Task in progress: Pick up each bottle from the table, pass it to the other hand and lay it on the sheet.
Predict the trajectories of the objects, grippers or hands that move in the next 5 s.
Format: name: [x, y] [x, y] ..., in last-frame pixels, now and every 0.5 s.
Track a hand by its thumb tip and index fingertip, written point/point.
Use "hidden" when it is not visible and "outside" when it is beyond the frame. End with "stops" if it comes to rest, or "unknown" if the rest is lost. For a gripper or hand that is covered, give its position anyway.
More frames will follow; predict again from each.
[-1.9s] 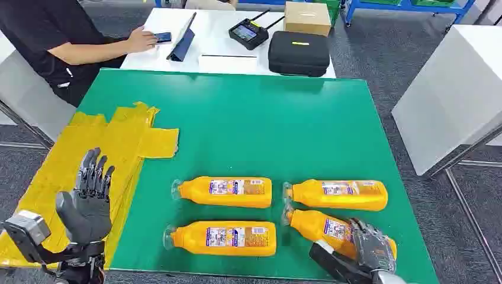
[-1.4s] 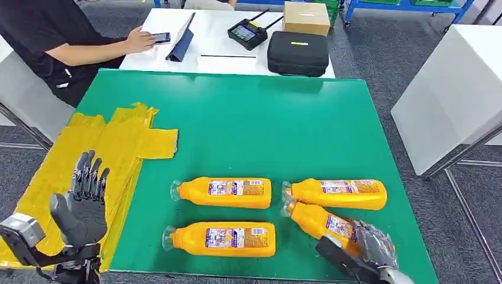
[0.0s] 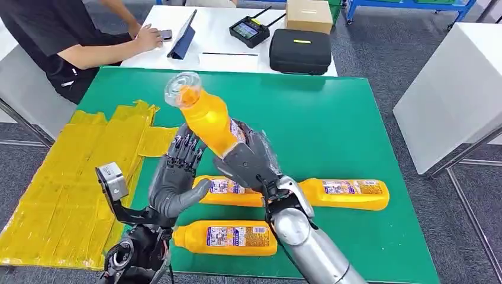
orange detergent bottle: [215, 126] [180, 157] [155, 180] [152, 184] [158, 187] [139, 188] [114, 194] [100, 196] [101, 191] stops
orange detergent bottle: [223, 238] [223, 238] [223, 238] [223, 238] [223, 238] [223, 238] [223, 238] [222, 238] [220, 237] [214, 235] [205, 232]
left robot hand: [207, 183]/[184, 129] [187, 185]/[162, 125] [172, 190]/[143, 125] [172, 196]/[146, 141] [177, 199]/[155, 151] [158, 192]/[139, 153] [141, 196]/[129, 161] [133, 198]/[122, 163] [139, 194]/[121, 156] [139, 183]/[117, 148] [135, 165]/[111, 139]
right robot hand: [217, 161]/[234, 122] [198, 194]/[203, 149] [182, 217]/[180, 169] [180, 221]/[179, 171] [185, 226]/[180, 171] [200, 233]/[210, 168] [219, 248]/[221, 191] [232, 256]/[232, 207] [237, 252]/[242, 210] [236, 250]/[241, 212] [231, 247]/[234, 213]

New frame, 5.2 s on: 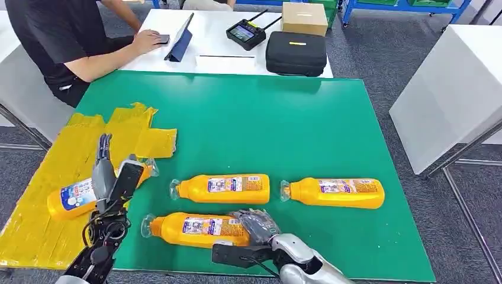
orange detergent bottle: [202, 231] [215, 233] [238, 201] [238, 170] [198, 162] [165, 165] [149, 169] [135, 161] [114, 143] [121, 141] [137, 135]
left robot hand: [133, 158]/[109, 135] [105, 177]/[95, 150] [67, 192]/[82, 159] [163, 204]/[158, 173] [186, 199]/[170, 173] [189, 192]/[170, 160] [178, 187]/[166, 150] [161, 179]/[148, 147] [131, 163]/[112, 124] [133, 159]/[113, 119] [143, 156]/[123, 117]
right robot hand: [229, 246]/[231, 213] [246, 265]/[248, 224] [261, 249]/[275, 203] [253, 223]/[271, 177] [220, 218]/[238, 172] [190, 221]/[210, 175] [175, 224]/[193, 180] [177, 220]/[193, 175] [190, 209]/[204, 165] [200, 208]/[211, 166] [209, 209]/[218, 170]

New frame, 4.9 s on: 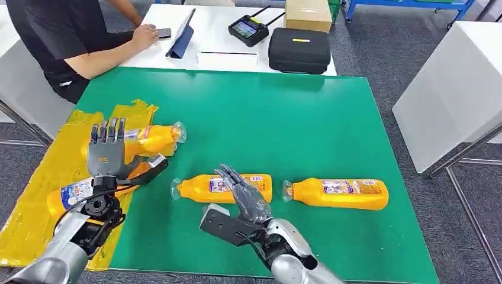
orange detergent bottle: [132, 143] [155, 104] [170, 70] [174, 59] [173, 58] [173, 58] [173, 58] [173, 58] [171, 56] [154, 46] [134, 43]
orange detergent bottle: [224, 191] [224, 191] [224, 191] [224, 191] [224, 192] [222, 189] [217, 177] [212, 164] [197, 150] [177, 146] [164, 146]
left robot hand: [140, 158]/[122, 119] [143, 144]/[117, 109] [107, 120]/[83, 92] [102, 120]/[84, 82] [95, 122]/[81, 82] [104, 129]/[91, 89] [130, 144]/[117, 104] [157, 160]/[143, 119] [182, 171]/[160, 132] [189, 177]/[168, 134] [176, 171]/[169, 119]
right robot hand: [207, 210]/[216, 170] [218, 205]/[229, 168] [222, 197]/[241, 161] [215, 201]/[230, 167] [211, 209]/[219, 176] [213, 206]/[221, 173] [211, 198]/[222, 161] [210, 190]/[222, 149] [200, 180]/[211, 135] [186, 181]/[193, 133] [175, 179]/[180, 132]
human hand on the left: [155, 26]/[159, 33] [155, 26]/[159, 33] [154, 24]/[160, 31] [145, 22]/[155, 30] [134, 24]/[147, 31] [138, 24]/[150, 31] [142, 20]/[152, 27] [145, 16]/[153, 24] [146, 38]/[158, 38] [132, 42]/[149, 60] [130, 64]/[141, 73]

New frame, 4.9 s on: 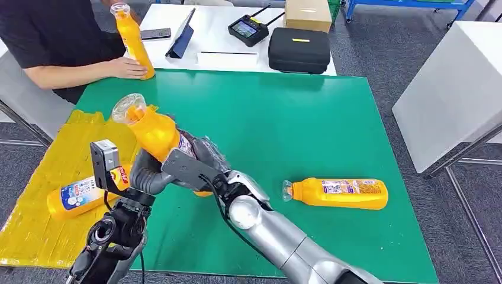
orange detergent bottle: [100, 190] [85, 147] [69, 105] [73, 78] [89, 61] [102, 48] stops
orange detergent bottle: [165, 145] [159, 148] [154, 150] [145, 150] [133, 147] [116, 141] [101, 155] [94, 181] [94, 196] [94, 160] [95, 97]
left robot hand: [177, 171]/[169, 118] [171, 173]/[166, 121] [165, 174]/[164, 124] [159, 168]/[150, 125] [153, 157]/[130, 124] [143, 146]/[105, 125] [131, 159]/[108, 129] [126, 186]/[114, 149] [132, 202]/[123, 158] [117, 186]/[107, 144] [84, 158]/[69, 122]
right robot hand: [176, 179]/[181, 131] [170, 180]/[176, 134] [165, 181]/[171, 136] [166, 181]/[173, 138] [170, 178]/[178, 139] [177, 172]/[183, 141] [213, 169]/[213, 135] [270, 186]/[269, 144] [320, 205]/[333, 158] [338, 207]/[358, 166] [342, 204]/[358, 171]
human hand on the left: [135, 60]/[147, 69] [109, 79]/[119, 90] [83, 98]/[92, 112] [78, 94]/[89, 109] [89, 75]/[103, 90] [97, 60]/[115, 75] [97, 60]/[116, 74] [89, 72]/[99, 85] [85, 129]/[81, 143] [85, 134]/[83, 151] [83, 89]/[94, 109]

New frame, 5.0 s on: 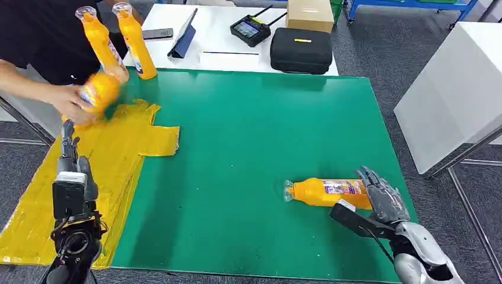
orange detergent bottle: [95, 97] [125, 61] [123, 60] stops
orange detergent bottle: [338, 194] [338, 194] [346, 190] [330, 182] [251, 157] [195, 143] [175, 149] [161, 153] [159, 155] [152, 154] [132, 153]
left robot hand: [84, 158]/[69, 122] [85, 151]/[74, 111] [78, 149]/[69, 110] [92, 151]/[87, 115] [150, 168]/[144, 131] [184, 177]/[164, 129] [180, 175]/[162, 122] [176, 175]/[160, 121] [172, 178]/[157, 128] [170, 173]/[147, 133] [158, 166]/[133, 133]
right robot hand: [342, 204]/[358, 171] [328, 205]/[342, 175] [333, 203]/[352, 174] [319, 195]/[337, 171] [253, 188]/[269, 153] [199, 180]/[216, 141] [181, 186]/[195, 145] [168, 191]/[181, 148] [164, 193]/[177, 150] [161, 193]/[174, 151] [177, 181]/[184, 147]
human hand on the left: [83, 89]/[94, 109] [113, 66]/[136, 70] [96, 56]/[124, 74] [81, 56]/[87, 64] outside outside outside outside outside outside outside

